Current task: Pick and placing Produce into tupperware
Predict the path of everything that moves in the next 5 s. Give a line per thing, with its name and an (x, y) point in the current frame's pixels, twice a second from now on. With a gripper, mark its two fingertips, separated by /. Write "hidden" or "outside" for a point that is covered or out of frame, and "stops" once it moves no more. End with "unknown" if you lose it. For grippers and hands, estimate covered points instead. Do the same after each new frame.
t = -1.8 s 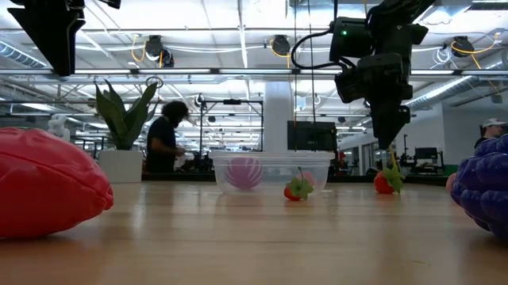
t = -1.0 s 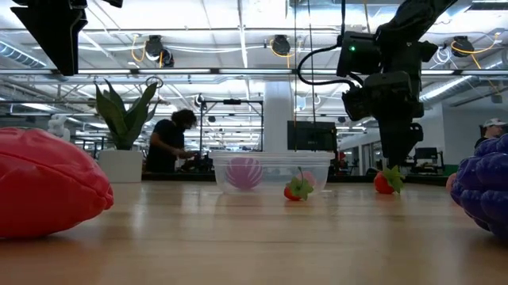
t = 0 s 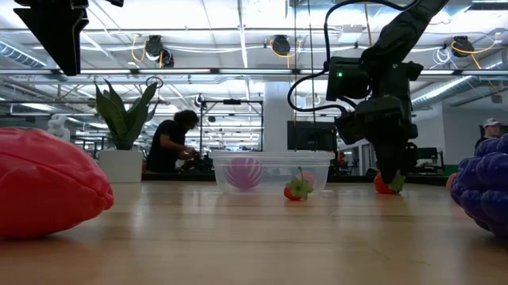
large toy strawberry: (387, 182) (385, 182) (384, 181) (383, 182) (382, 182) (381, 182) (383, 182) (373, 166) (335, 115) (305, 95) (295, 130)
robot's left gripper: (75, 74)/(71, 76) (75, 74)/(71, 76) (75, 74)/(71, 76) (75, 74)/(71, 76) (77, 74)/(72, 76) (77, 74)/(73, 76) (82, 74)/(77, 76) (82, 73)/(77, 76) (86, 70)/(79, 76) (89, 71)/(80, 76) (93, 73)/(86, 79)
robot's right gripper: (388, 191)/(395, 199) (387, 192)/(393, 199) (374, 183)/(380, 191) (376, 182)/(381, 191) (376, 183)/(380, 190) (374, 182)/(378, 189) (377, 183)/(381, 189) (367, 168)/(370, 175) (333, 117)/(335, 128) (295, 82)/(297, 94) (284, 134)/(287, 142)

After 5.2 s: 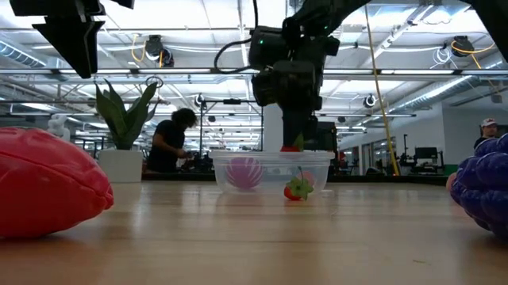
large toy strawberry: (292, 147) (291, 153) (292, 154) (293, 155) (293, 158) (287, 167) (282, 175) (279, 179) stops
robot's right gripper: (287, 149)/(290, 156) (285, 153)/(288, 160) (289, 158)/(292, 165) (289, 157)/(292, 164) (289, 157)/(292, 164) (283, 154)/(287, 165) (285, 113)/(288, 127) (403, 91)/(404, 100) (452, 159)/(448, 161) (459, 181)/(455, 183) (470, 181)/(465, 182)

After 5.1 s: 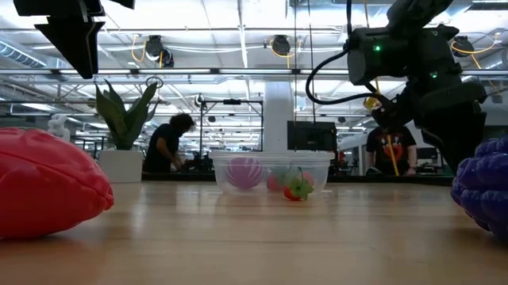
small pink round fruit: hidden hidden hidden hidden hidden hidden hidden (305, 78) (296, 125) (288, 147) (291, 157)
robot's right gripper: (472, 181)/(467, 181) (490, 191)/(484, 190) (485, 197)/(479, 196) (482, 198)/(477, 197) (480, 198)/(476, 197) (458, 182)/(456, 183) (366, 107)/(367, 118) (301, 80)/(302, 90) (296, 131)/(298, 137) (289, 157)/(290, 161) (290, 168)/(291, 172)

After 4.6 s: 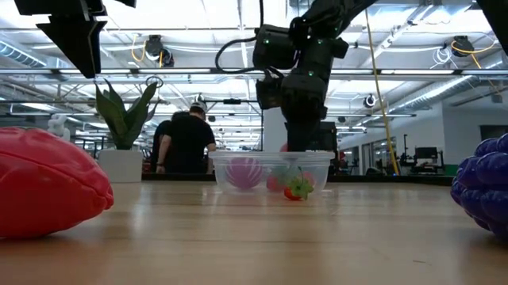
small pink round fruit: (290, 152) (291, 158) (292, 162) (293, 164) (293, 164) (293, 166) (294, 171) (296, 177) stops
robot's left gripper: (96, 74)/(90, 79) (97, 74)/(91, 79) (98, 74)/(92, 79) (98, 74)/(93, 79) (99, 74)/(93, 79) (99, 74)/(93, 79) (99, 74)/(92, 79) (99, 74)/(92, 79) (100, 66)/(87, 61) (78, 60)/(34, 36) (71, 112)/(25, 89)
robot's right gripper: (291, 161)/(292, 165) (290, 168)/(291, 171) (289, 167)/(291, 171) (290, 167)/(291, 171) (289, 167)/(291, 171) (289, 165)/(291, 171) (284, 161)/(285, 167) (301, 101)/(297, 115) (354, 77)/(342, 99) (358, 48)/(340, 77) (358, 47)/(342, 77)

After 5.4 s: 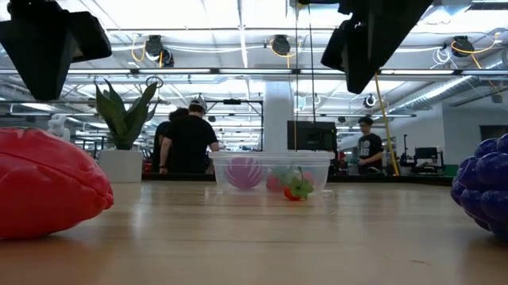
red toy dragon fruit: (29, 183) (29, 183) (29, 183) (30, 183) (31, 183) (34, 183) (61, 161) (142, 104) (222, 80) (258, 88) (274, 124)
robot's left gripper: (50, 96)/outside (55, 132)/outside (51, 198)/outside (65, 206)/outside (67, 205)/outside (70, 200)/outside (93, 195)/(31, 181) (163, 102)/(140, 77) (229, 95)/(228, 87) (264, 91)/(267, 84) (281, 128)/(285, 124)
robot's right gripper: (374, 65)/(356, 90) (374, 69)/(355, 93) (370, 66)/(351, 90) (365, 62)/(347, 87) (365, 62)/(347, 87) (362, 59)/(344, 86) (361, 59)/(344, 85) (362, 66)/(349, 87) (372, 67)/(362, 84) (384, 65)/(373, 80) (404, 74)/(392, 87)

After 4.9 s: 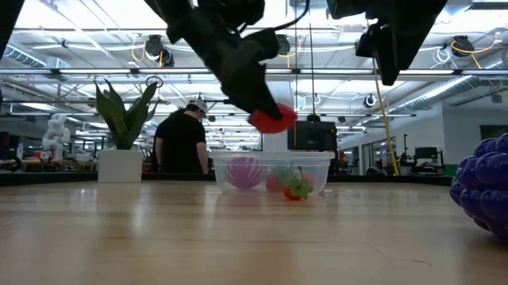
red toy dragon fruit: (272, 118) (281, 146) (280, 152) (279, 158) (279, 164) (278, 170) stops
robot's left gripper: (277, 124)/(281, 119) (286, 151)/(290, 149) (283, 161)/(287, 160) (283, 163)/(288, 161) (285, 160)/(292, 158) (268, 113)/(273, 111) (169, 77)/(163, 58) (25, 59)/outside outside outside outside
robot's right gripper: (400, 72)/(388, 86) (405, 82)/(394, 91) (403, 82)/(392, 91) (398, 81)/(388, 90) (398, 80)/(388, 90) (398, 81)/(388, 90) (397, 80)/(387, 90) (388, 77)/(380, 88) (380, 73)/(373, 85) stops

